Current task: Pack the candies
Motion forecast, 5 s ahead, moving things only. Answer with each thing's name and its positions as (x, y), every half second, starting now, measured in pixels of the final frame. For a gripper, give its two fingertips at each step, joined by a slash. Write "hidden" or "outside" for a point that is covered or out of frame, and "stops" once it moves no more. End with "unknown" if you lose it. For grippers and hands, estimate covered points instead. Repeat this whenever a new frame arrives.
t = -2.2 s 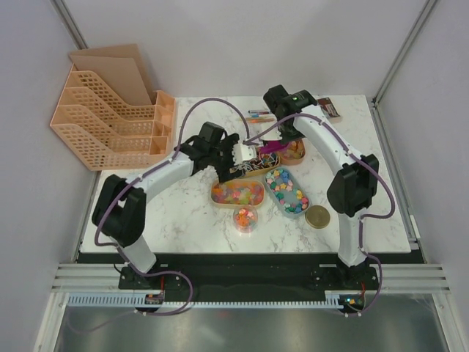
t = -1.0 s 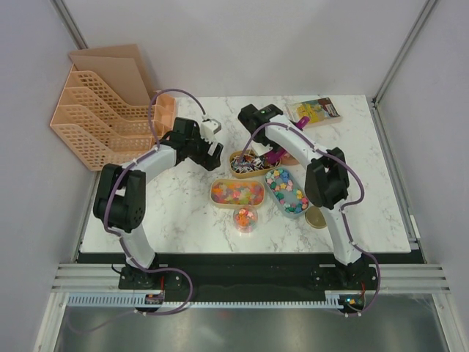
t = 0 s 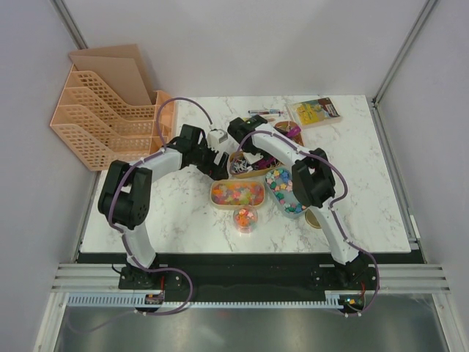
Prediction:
magenta plastic scoop: (276, 150) (267, 150) (257, 153) (245, 159) (248, 158) (260, 163) (278, 191) (267, 196) (265, 197) (268, 189) (263, 175)
tan oval tray of lollipops: (253, 163) (249, 161) (244, 161) (240, 163) stops
small dark lollipop: hidden hidden hidden (201, 191) (167, 191) (184, 179) (180, 196) (170, 186) (177, 178) (186, 183) (186, 192)
robot's left gripper: (214, 166)/(228, 176) (213, 166)/(227, 177) (204, 163)/(220, 174) (186, 153)/(205, 167) (173, 142)/(195, 155) (163, 129)/(187, 141) (158, 126)/(182, 136) (158, 136)/(183, 145) (158, 141)/(182, 149) (159, 141)/(184, 149) (178, 143)/(198, 153)
robot's right gripper: (291, 138)/(288, 134) (282, 140)/(279, 136) (273, 145)/(270, 140) (270, 153)/(267, 148) (271, 157)/(269, 152) (287, 157)/(285, 151) (313, 168)/(309, 164) (292, 178)/(287, 173) (287, 177)/(283, 172) (292, 174)/(287, 170) (286, 158)/(284, 152)

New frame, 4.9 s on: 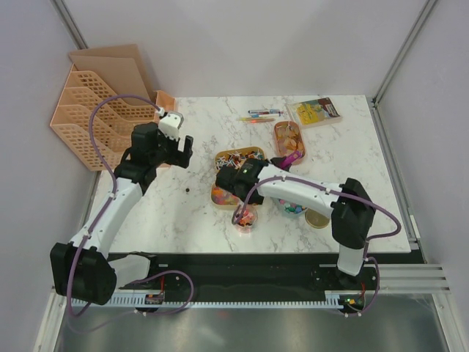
magenta plastic scoop: (270, 179) (244, 161) (242, 158) (243, 154) (245, 152) (244, 151) (246, 154) (248, 158) (243, 158) stops
small dark lollipop: (188, 190) (180, 196) stops
robot's left gripper: (168, 142)/(192, 151) (212, 151)/(220, 157) (213, 149)/(221, 155) (215, 147)/(222, 153) (214, 143)/(222, 149) (221, 145)/(222, 146) (220, 147)/(220, 147) (221, 149)/(221, 149) (218, 148)/(218, 148) stops
robot's right gripper: (290, 164)/(286, 158) (279, 164)/(279, 158) (275, 160)/(275, 154) (277, 159)/(277, 152) (280, 157)/(281, 150) (277, 154)/(277, 148) (281, 163)/(285, 145) (294, 167)/(300, 144) (285, 173)/(286, 149) (283, 175)/(282, 152) (272, 177)/(272, 156)

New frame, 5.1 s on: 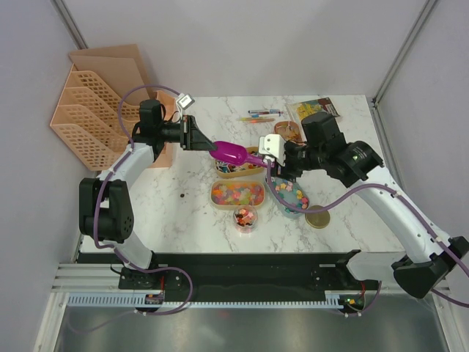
magenta plastic scoop: (243, 156) (243, 155) (246, 157) (260, 153) (278, 136) (275, 139) (268, 143) (263, 144) (261, 146) (259, 150) (257, 154)
robot's left gripper: (217, 148)/(217, 148) (217, 148)/(217, 148) (216, 148)/(216, 148) (198, 135)/(209, 138) (190, 143)/(202, 146) (199, 154)/(207, 156) (202, 162)/(208, 163) (212, 167)/(216, 169) (216, 168)/(219, 169) stops
robot's right gripper: (269, 174)/(270, 156) (264, 171)/(265, 158) (265, 165)/(266, 157) (290, 178)/(293, 171) (304, 141)/(305, 134) (290, 137)/(288, 131) (283, 139)/(281, 133) (278, 139)/(276, 133) (278, 137)/(275, 131) (272, 143)/(269, 138) (269, 151)/(266, 146)

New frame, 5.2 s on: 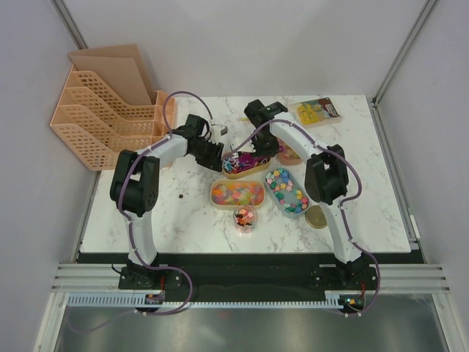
magenta plastic scoop: (256, 156) (258, 158) (260, 159) (264, 178) (264, 198) (263, 206) (263, 207) (263, 206) (264, 198) (259, 188) (261, 182)
robot's left gripper: (216, 168)/(222, 170) (210, 154)/(218, 158) (198, 143)/(207, 148) (182, 143)/(201, 153) (183, 147)/(202, 158) (183, 148)/(203, 158) (184, 147)/(205, 156) (183, 151)/(203, 160) (184, 165)/(201, 173) (198, 186)/(198, 186) (206, 197)/(206, 197)
robot's right gripper: (271, 156)/(269, 151) (274, 159)/(273, 154) (281, 153)/(281, 147) (299, 176)/(296, 169) (300, 186)/(297, 180) (300, 188)/(296, 182) (302, 186)/(298, 180) (303, 184)/(299, 177) (302, 175)/(298, 169) (285, 169)/(282, 163) (278, 170)/(275, 164)

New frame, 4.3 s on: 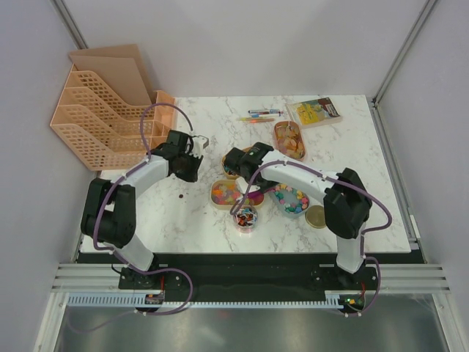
magenta plastic scoop: (265, 188) (249, 187) (289, 171) (330, 154) (352, 146) (343, 151) stops
robot's left gripper: (197, 179)/(197, 179) (204, 193)/(204, 193) (205, 190)/(205, 190) (187, 168)/(204, 174) (174, 161)/(196, 168) (169, 152)/(192, 160) (163, 147)/(186, 153) (165, 156)/(187, 162) stops
robot's right gripper: (290, 173)/(287, 167) (279, 169)/(277, 163) (279, 170)/(277, 164) (345, 153)/(351, 150) (350, 168)/(356, 167) (345, 170)/(352, 169) (334, 175)/(351, 165) (322, 219)/(317, 194) (321, 223)/(311, 200) (322, 226)/(312, 204) (322, 228)/(313, 206)

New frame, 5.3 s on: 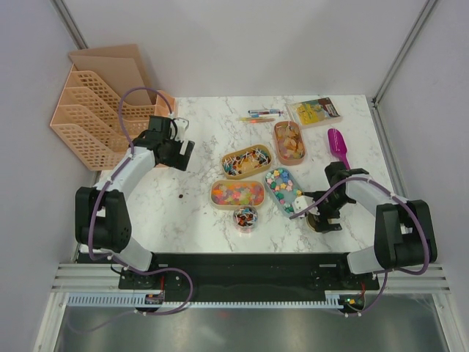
round gold jar lid: (319, 221) (319, 213) (302, 201) (259, 209) (252, 212) (247, 215) stops
robot's left gripper: (163, 158)/(185, 165) (164, 157)/(186, 165) (165, 159)/(187, 166) (154, 164)/(178, 170) stops
robot's right gripper: (322, 232)/(314, 209) (323, 229)/(317, 208) (299, 205)/(290, 181) (257, 218)/(243, 197) (250, 221)/(235, 202) (254, 222)/(239, 204) (254, 224)/(239, 205) (253, 223)/(238, 204) (252, 225)/(238, 205) (251, 225)/(237, 205) (253, 222)/(240, 202)

